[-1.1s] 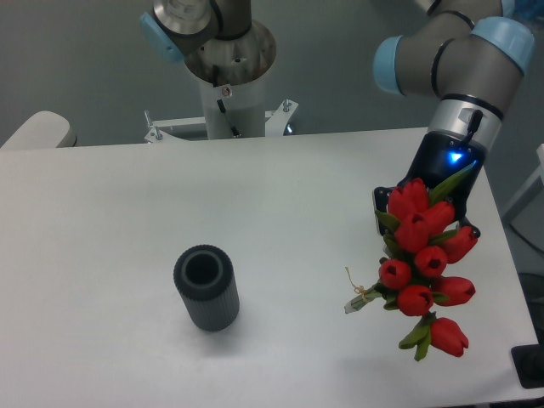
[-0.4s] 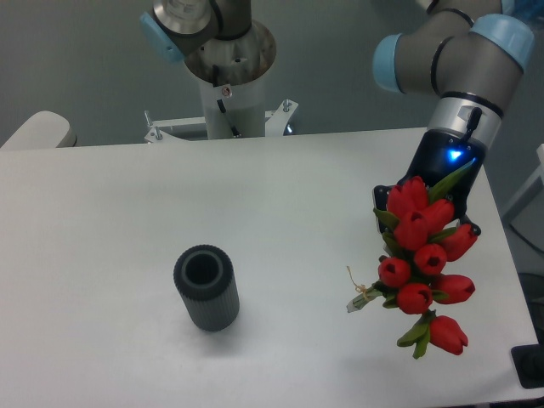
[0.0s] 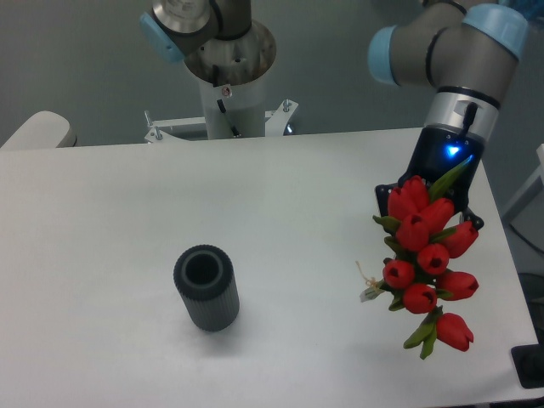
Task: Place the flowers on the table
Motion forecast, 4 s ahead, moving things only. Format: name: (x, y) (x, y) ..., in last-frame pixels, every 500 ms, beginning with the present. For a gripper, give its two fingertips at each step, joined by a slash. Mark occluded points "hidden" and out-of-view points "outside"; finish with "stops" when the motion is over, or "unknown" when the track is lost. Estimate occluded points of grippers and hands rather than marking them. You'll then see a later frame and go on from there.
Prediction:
bouquet of red tulips: (426, 264) (398, 251) (368, 256) (354, 266) (347, 277) (343, 284) (336, 282) stops
gripper: (410, 278)/(391, 271) (407, 246)/(390, 243) (380, 242)/(366, 240) (368, 244)/(356, 242) (364, 260)/(353, 256) (393, 268)/(349, 256) (402, 309)/(350, 291) (435, 319)/(373, 299) (466, 293)/(405, 268)

